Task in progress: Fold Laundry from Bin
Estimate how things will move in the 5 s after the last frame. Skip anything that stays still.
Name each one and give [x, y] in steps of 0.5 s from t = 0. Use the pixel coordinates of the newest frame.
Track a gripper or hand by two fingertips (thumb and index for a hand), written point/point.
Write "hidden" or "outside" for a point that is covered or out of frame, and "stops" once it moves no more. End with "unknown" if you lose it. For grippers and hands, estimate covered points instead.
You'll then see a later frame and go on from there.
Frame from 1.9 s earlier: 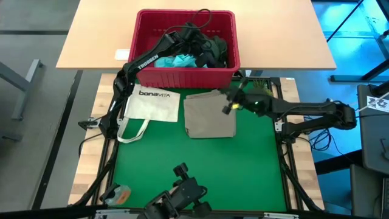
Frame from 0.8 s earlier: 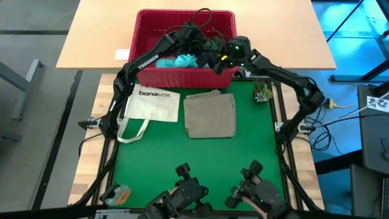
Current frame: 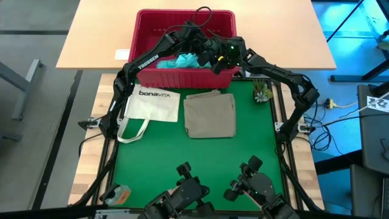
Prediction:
dark gray shorts: [210, 52] [210, 52] [210, 50] [212, 45] [218, 40] [221, 45] [226, 55] [232, 65] [238, 76] [244, 83] [244, 86]
left gripper: [208, 54]/[205, 56] [208, 53]/[205, 56] [206, 49]/[203, 53] [199, 37]/[194, 45] [191, 32]/[187, 44] [196, 53]/[193, 66] [196, 70]/[193, 83] [194, 86]/[192, 98] [192, 101]/[190, 113] [192, 113]/[200, 122] [194, 122]/[205, 123]
right gripper: [205, 56]/[207, 52] [206, 54]/[207, 52] [211, 49]/[212, 47] [220, 32]/[220, 30] [232, 17]/[233, 15] [238, 18]/[238, 16] [245, 26]/[245, 25] [252, 37]/[252, 35] [259, 47]/[258, 45] [265, 55]/[264, 54] [266, 57]/[265, 55]
hand on the left: [175, 189]/[185, 184] [177, 189]/[184, 184] [182, 188]/[173, 181] [171, 193]/[161, 184] [157, 205]/[147, 198] outside outside outside outside outside outside
hand on the right: [244, 192]/[252, 179] [247, 192]/[251, 181] [252, 193]/[257, 181] [261, 195]/[268, 182] [275, 202]/[283, 189] outside outside outside outside outside outside

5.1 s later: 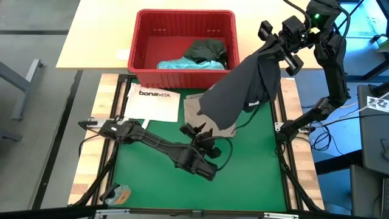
dark gray shorts: [243, 86] [244, 87] [245, 87] [245, 86] [245, 86] [245, 86] [245, 86] [245, 86] [245, 86] [243, 90] [236, 100]
left gripper: [194, 124]/[205, 123] [188, 129]/[199, 127] [185, 128]/[194, 127] [184, 113]/[191, 121] [181, 107]/[188, 117] [203, 103]/[204, 112] [208, 104]/[211, 113] [212, 105]/[213, 110] [215, 106]/[216, 108] [215, 107]/[215, 108] [207, 109]/[208, 111]
right gripper: [266, 57]/[265, 55] [267, 57]/[266, 55] [268, 57]/[267, 55] [268, 57]/[267, 55] [268, 57]/[267, 55] [268, 57]/[267, 55] [268, 57]/[267, 55] [268, 57]/[267, 55] [268, 57]/[267, 55] [265, 61]/[264, 59] [259, 70]/[258, 68]

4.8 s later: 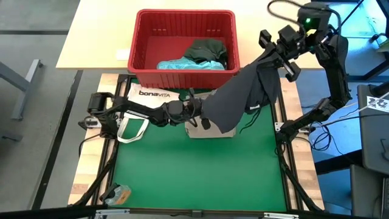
dark gray shorts: [242, 93] [226, 109] [211, 117] [207, 119] stops
left gripper: [214, 107]/[215, 109] [197, 113]/[198, 114] [186, 119]/[187, 121] [182, 127]/[182, 129] [181, 130]/[182, 132] stops
right gripper: [263, 64]/[261, 62] [255, 78]/[253, 77] [231, 91]/[230, 89] [224, 89]/[222, 88] [219, 95]/[215, 89] [233, 96]/[231, 86] [243, 105]/[246, 95] [231, 140]/[238, 131] [226, 147]/[233, 139] [223, 152]/[230, 144] [219, 150]/[228, 142]

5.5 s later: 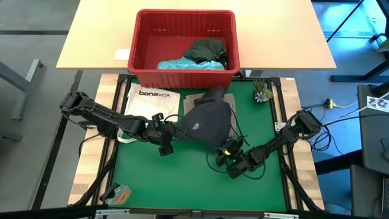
dark gray shorts: [207, 121] [207, 121] [206, 122] [206, 127] [207, 133] [206, 143] [206, 146] stops
folded beige garment: [210, 115] [210, 115] [210, 115] [209, 117] [209, 118] [208, 123] stops
left gripper: [181, 130]/[181, 132] [181, 130]/[181, 132] [179, 131]/[180, 133] [177, 136]/[177, 137] [174, 142]/[174, 144] [174, 148]/[174, 151] [176, 146]/[178, 154] [176, 151]/[180, 160] [181, 156]/[184, 164] [181, 157]/[185, 164] [183, 161]/[185, 168]
right gripper: [216, 148]/[226, 141] [220, 145]/[223, 143] [222, 146]/[224, 144] [228, 149]/[229, 147] [236, 153]/[237, 151] [236, 168]/[236, 166] [235, 172]/[235, 170] stops

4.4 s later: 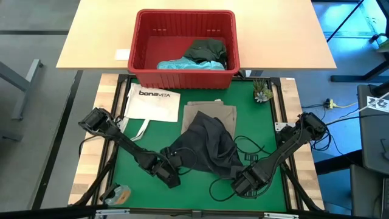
dark gray shorts: [206, 147] [206, 147] [205, 147] [205, 147] [206, 147] [208, 146] [205, 142] [200, 132] [195, 102] [189, 74] [194, 77]
left gripper: [181, 156]/[185, 164] [182, 160]/[185, 167] [183, 160]/[184, 168] [185, 158]/[187, 164] [188, 157]/[190, 161] [187, 154]/[187, 156] [178, 137]/[178, 139] [165, 108]/[165, 110] [147, 70]/[148, 72] [134, 36]/[135, 38] [141, 42]/[142, 44]
right gripper: [235, 172]/[235, 170] [235, 172]/[235, 170] [235, 172]/[235, 170] [235, 172]/[235, 170] [235, 172]/[235, 170] [238, 170]/[239, 168] [239, 161]/[240, 159] [241, 130]/[242, 129] [245, 88]/[245, 86] [244, 53]/[245, 51] [244, 58]/[245, 56]

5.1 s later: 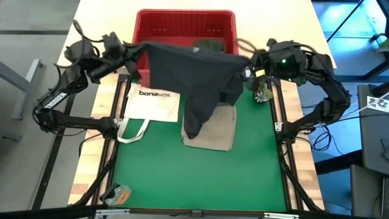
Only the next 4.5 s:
dark gray shorts: [196, 79] [203, 103] [208, 117] [208, 131] [206, 145] [207, 154] stops
left gripper: [144, 45]/[145, 47] [153, 85]/[153, 86] [156, 115]/[156, 117] [160, 148]/[160, 150] [162, 168]/[162, 171] [163, 174]/[162, 182] [165, 172]/[162, 184] [170, 168]/[170, 179] [183, 151]/[183, 162] [193, 125]/[191, 135]
right gripper: [244, 61]/[245, 60] [247, 88]/[248, 86] [242, 122]/[242, 120] [242, 154]/[242, 152] [239, 174]/[239, 172] [238, 184]/[239, 182] [239, 189]/[240, 182] [242, 185]/[242, 174] [240, 166]/[240, 155] [234, 146]/[234, 136]

